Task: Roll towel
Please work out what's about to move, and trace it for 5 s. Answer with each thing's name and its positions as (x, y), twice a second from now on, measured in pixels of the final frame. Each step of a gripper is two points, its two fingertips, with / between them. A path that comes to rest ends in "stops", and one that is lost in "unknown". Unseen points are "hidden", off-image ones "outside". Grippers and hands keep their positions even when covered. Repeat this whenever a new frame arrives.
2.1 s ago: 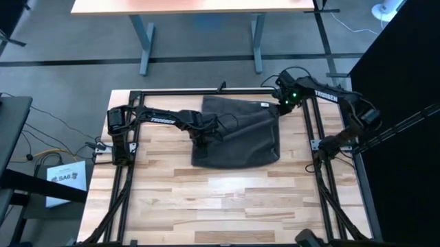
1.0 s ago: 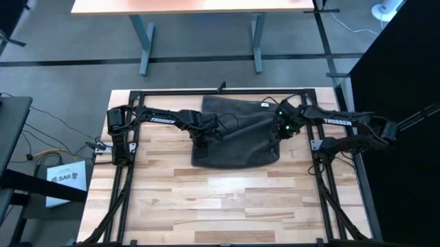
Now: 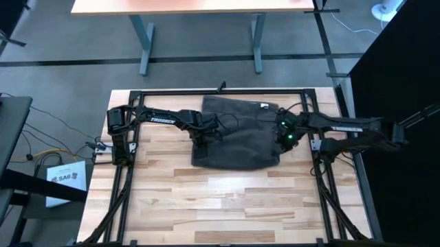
dark gray towel: (239, 134) (246, 138) (246, 139) (246, 139) (244, 139) (242, 139) stops
robot's left gripper: (205, 147)/(205, 149) (206, 147)/(206, 148) (205, 147)/(205, 149) (211, 157)/(211, 159) (204, 162)/(204, 164) (197, 172)/(197, 173) (202, 157)/(202, 158) (204, 149)/(204, 150) (219, 135)/(219, 136) (217, 133)/(217, 134) (212, 143)/(211, 145)
robot's right gripper: (272, 156)/(272, 156) (284, 158)/(284, 158) (290, 159)/(292, 158) (267, 136)/(270, 135) (269, 135)/(271, 134) (274, 116)/(276, 115) (267, 136)/(269, 134) (267, 168)/(268, 166) (267, 169)/(268, 167) (275, 179)/(276, 177) (262, 182)/(263, 180)

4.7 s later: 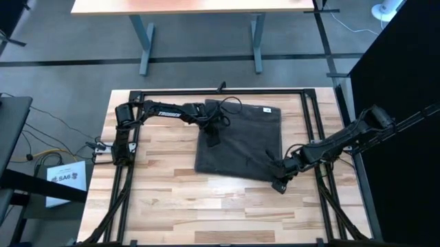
dark gray towel: (241, 141) (240, 141) (240, 141) (240, 141) (240, 143) (239, 146) (238, 160) (238, 168) (238, 166) (244, 171) (247, 173)
robot's left gripper: (217, 133)/(218, 134) (201, 152)/(200, 155) (202, 159)/(200, 167) (203, 164)/(201, 171) (203, 168)/(202, 176) (202, 174)/(202, 175) (193, 192)/(193, 193) (192, 200)/(192, 201) (193, 181)/(193, 181) (194, 180)/(194, 180) (201, 169)/(201, 170)
robot's right gripper: (273, 183)/(274, 181) (259, 179)/(259, 175) (260, 173)/(260, 163) (268, 179)/(269, 170) (272, 187)/(272, 177) (273, 183)/(273, 181) (272, 203)/(272, 203) (273, 215)/(273, 215) (272, 204)/(272, 204) (272, 218)/(272, 218) (273, 208)/(273, 208)

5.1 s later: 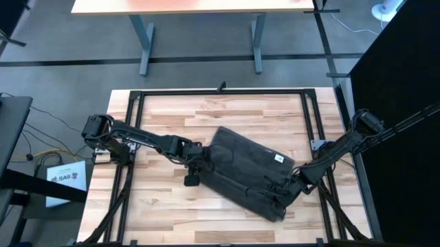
dark gray towel: (247, 174) (246, 173) (244, 172) (244, 172) (242, 179) (239, 181) (238, 180) (237, 179) (237, 175) stops
robot's left gripper: (202, 169)/(202, 169) (201, 162)/(201, 166) (198, 153)/(198, 160) (203, 157)/(203, 164) (204, 156)/(204, 163) (198, 164)/(198, 171) (198, 172)/(196, 179) (193, 181)/(192, 188) (187, 186)/(185, 193) (204, 175)/(204, 182) (221, 144)/(221, 151)
robot's right gripper: (273, 207)/(273, 207) (270, 201)/(271, 198) (276, 203)/(278, 198) (275, 196)/(278, 191) (278, 214)/(279, 210) (270, 217)/(271, 212) (263, 201)/(266, 197) (270, 186)/(273, 181) (273, 174)/(276, 170) (263, 181)/(264, 177) (264, 213)/(265, 208)

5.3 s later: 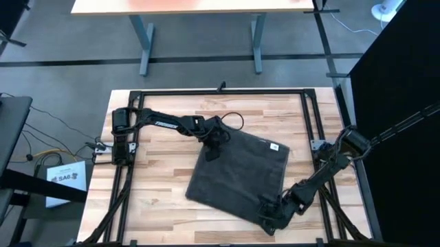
dark gray towel: (240, 176) (244, 179) (244, 179) (244, 175) (245, 167) stops
robot's left gripper: (219, 146)/(219, 151) (219, 142)/(220, 148) (204, 167)/(203, 174) (203, 179)/(203, 186) (203, 177)/(203, 184) (208, 171)/(207, 179) (204, 169)/(202, 177) (200, 181)/(197, 190) (202, 195)/(200, 204) (204, 200)/(203, 208) (208, 197)/(206, 204)
robot's right gripper: (263, 224)/(265, 220) (263, 223)/(264, 217) (263, 170)/(265, 164) (265, 163)/(267, 158) (261, 154)/(263, 150) (273, 196)/(273, 190) (273, 221)/(272, 214) (268, 219)/(269, 211) (273, 219)/(274, 209) (273, 219)/(274, 210) (271, 215)/(273, 207)

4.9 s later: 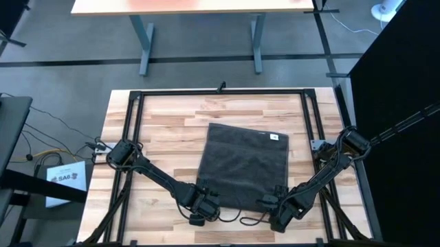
dark gray towel: (244, 169) (246, 176) (248, 186) (253, 185) (255, 180) (254, 177) (253, 177) (253, 176) (254, 176) (253, 175) (239, 166)
robot's left gripper: (207, 197)/(206, 206) (203, 205)/(203, 205) (203, 203)/(202, 203) (205, 190)/(205, 190) (212, 174)/(212, 174) (215, 169)/(215, 169) (220, 160)/(219, 165) (218, 168)/(216, 174) (217, 167)/(215, 174) (211, 169)/(211, 175) (197, 169)/(197, 175)
robot's right gripper: (271, 216)/(272, 207) (271, 223)/(271, 222) (271, 236)/(271, 235) (271, 233)/(272, 232) (271, 218)/(271, 217) (273, 206)/(274, 205) (276, 205)/(280, 200) (270, 211)/(272, 205) (278, 207)/(282, 201) (277, 204)/(280, 197) (269, 190)/(269, 183)

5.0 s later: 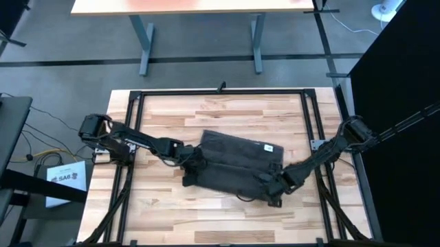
dark gray towel: (239, 166) (232, 167) (233, 167) (233, 167) (232, 165) (229, 164) (228, 164) (227, 169) stops
robot's left gripper: (197, 169)/(197, 175) (194, 181)/(194, 187) (198, 180)/(197, 188) (204, 188)/(204, 196) (206, 189)/(206, 196) (203, 190)/(204, 197) (202, 191)/(202, 191) (201, 198)/(201, 199) (198, 198)/(200, 206) (196, 197)/(197, 206) (199, 195)/(201, 204)
robot's right gripper: (269, 190)/(269, 183) (266, 183)/(266, 176) (274, 201)/(272, 193) (276, 201)/(275, 194) (276, 196)/(275, 188) (270, 193)/(270, 186) (267, 187)/(267, 186) (269, 191)/(269, 191) (266, 198)/(266, 192) (267, 195)/(266, 188) (264, 194)/(263, 187)

